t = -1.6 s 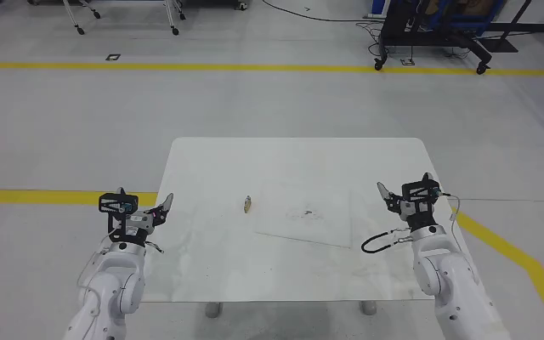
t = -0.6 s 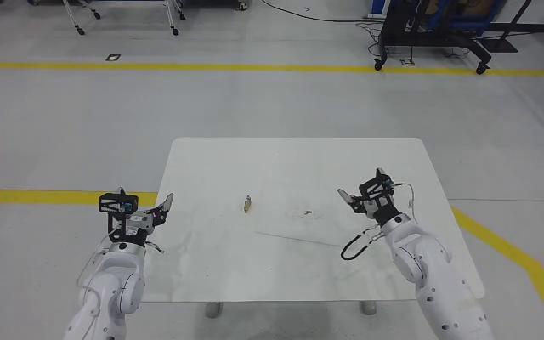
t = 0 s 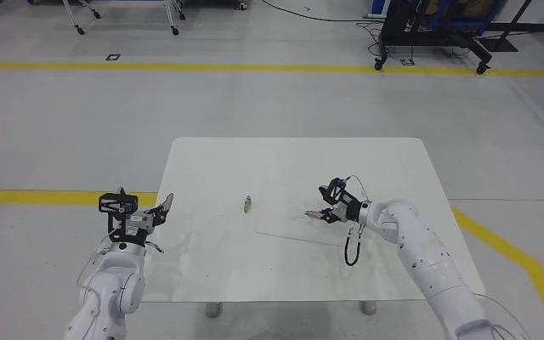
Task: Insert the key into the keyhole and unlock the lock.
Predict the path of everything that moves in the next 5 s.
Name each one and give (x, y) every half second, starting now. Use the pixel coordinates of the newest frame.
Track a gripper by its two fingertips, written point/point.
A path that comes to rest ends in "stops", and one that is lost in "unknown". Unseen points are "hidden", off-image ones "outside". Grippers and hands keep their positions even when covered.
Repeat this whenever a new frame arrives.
small metal key: (308, 212) (308, 212) (311, 208) (319, 197) (317, 191) (299, 192) (293, 194) (288, 197) stops
robot's left gripper: (122, 190)/(177, 196) (122, 190)/(177, 196) (122, 190)/(177, 196) (122, 190)/(177, 196) (121, 189)/(176, 195) (201, 182)/(223, 180) (254, 186)/(262, 182) (264, 189)/(273, 189) (269, 190)/(283, 197) (274, 193)/(276, 196) (288, 193)/(289, 194)
robot's right gripper: (308, 217)/(322, 189) (305, 214)/(309, 204) (307, 210)/(307, 209) (326, 189)/(327, 189) (327, 189)/(327, 189) (300, 189)/(301, 189) (295, 192)/(295, 191) (292, 194)/(292, 194) (292, 194)/(292, 194) (290, 195)/(290, 195) (287, 196)/(287, 196)

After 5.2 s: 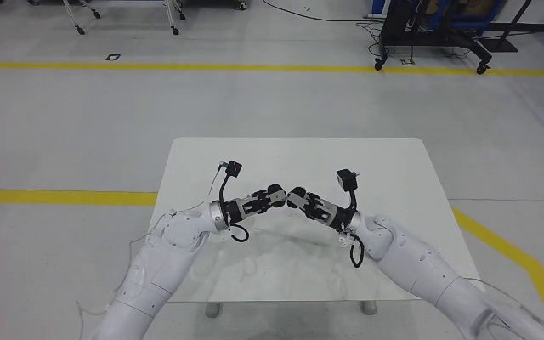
small metal key: (286, 197) (287, 195) (288, 195) (286, 190) (286, 202) (286, 214) (286, 219) (287, 218) (288, 217) (311, 201) (328, 192)
robot's left gripper: (286, 193)/(286, 193) (286, 192)/(288, 193) (288, 193)/(289, 193) (284, 188)/(284, 188) (280, 199)/(280, 199) (285, 214)/(285, 214) (285, 216)/(286, 217) (286, 216)/(286, 216) (286, 212)/(289, 216) (256, 191)/(273, 207) (225, 193)/(255, 208)
robot's right gripper: (288, 195)/(288, 194) (290, 191)/(290, 191) (290, 191)/(290, 190) (292, 196)/(291, 187) (293, 212)/(297, 193) (295, 227)/(292, 213) (289, 224)/(288, 217) (288, 219)/(288, 219) (292, 216)/(292, 216) (311, 200)/(311, 200) (337, 193)/(337, 193)

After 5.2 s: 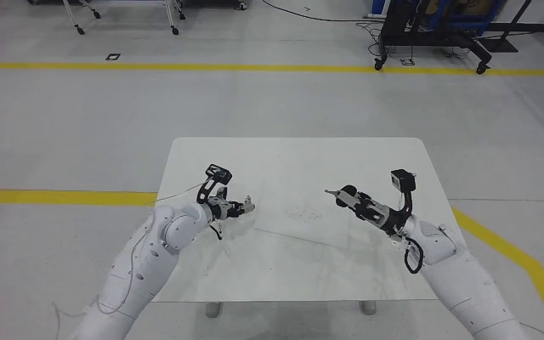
robot's left gripper: (226, 193)/(256, 208) (244, 197)/(253, 202) (249, 196)/(249, 196) (256, 191)/(256, 191) (250, 195)/(250, 195) (248, 198)/(249, 198) (248, 199)/(248, 199) (247, 199)/(248, 199) (246, 202)/(248, 202) (237, 197)/(256, 210) (244, 205)/(245, 205)

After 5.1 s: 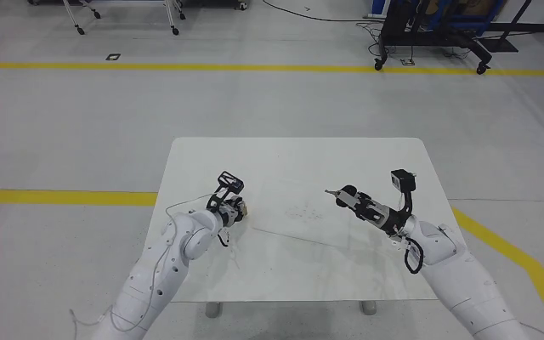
small metal key: (331, 192) (331, 192) (331, 192) (331, 192) (331, 192) (331, 192) (320, 187) (309, 182) stops
brass padlock: (243, 209) (250, 194) (250, 194) (256, 189) (270, 182) (284, 185) (285, 185) (287, 185) (292, 184) (294, 176) (297, 173)
robot's left gripper: (243, 204)/(244, 204) (249, 187)/(250, 188) (249, 187)/(250, 188) (255, 181)/(255, 181) (271, 174)/(271, 174) (285, 177)/(285, 177) (288, 177)/(288, 176) (289, 172)/(289, 172) (298, 178)/(298, 178) (298, 170)/(298, 170) (300, 165)/(300, 165)
robot's right gripper: (337, 193)/(337, 193) (337, 193)/(337, 193) (337, 193)/(337, 193) (337, 193)/(337, 193) (337, 193)/(337, 193) (337, 193)/(337, 193) (321, 184)/(321, 184) (313, 180)/(313, 180) stops

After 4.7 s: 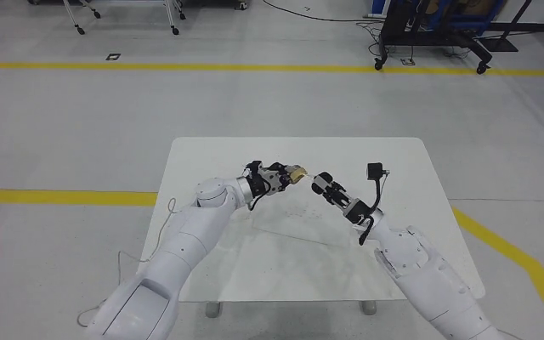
robot's right gripper: (314, 177)/(314, 177) (312, 182)/(312, 182) (312, 182)/(312, 182) (313, 183)/(314, 184) (315, 177)/(315, 177) (315, 176)/(315, 176) (315, 174)/(315, 174) (312, 174)/(312, 174) (307, 178)/(307, 178) (302, 182)/(302, 182) (306, 180)/(306, 180)

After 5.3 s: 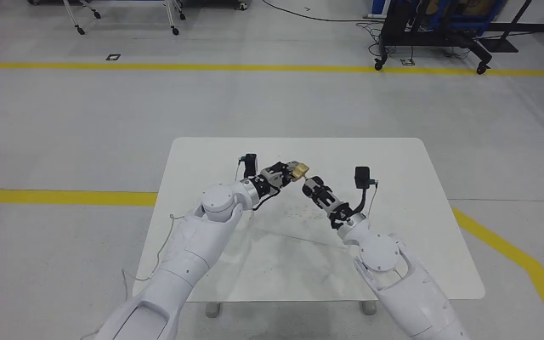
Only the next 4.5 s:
brass padlock: (299, 170) (299, 171) (300, 173) (302, 174) (301, 174) (300, 179) (301, 185) (302, 186) (299, 176) (297, 169)
robot's left gripper: (299, 164)/(299, 163) (300, 163)/(300, 163) (300, 164)/(300, 164) (303, 167)/(303, 166) (303, 168)/(303, 168) (303, 172)/(303, 172) (305, 180)/(305, 180) (309, 183)/(309, 183) (303, 171)/(303, 171) (297, 158)/(297, 158)
robot's right gripper: (306, 179)/(306, 180) (307, 182)/(307, 182) (307, 182)/(307, 182) (306, 182)/(307, 182) (307, 176)/(311, 183) (308, 172)/(319, 194) (333, 179)/(322, 195) (315, 173)/(310, 191) (321, 174)/(311, 191) (321, 173)/(305, 200)

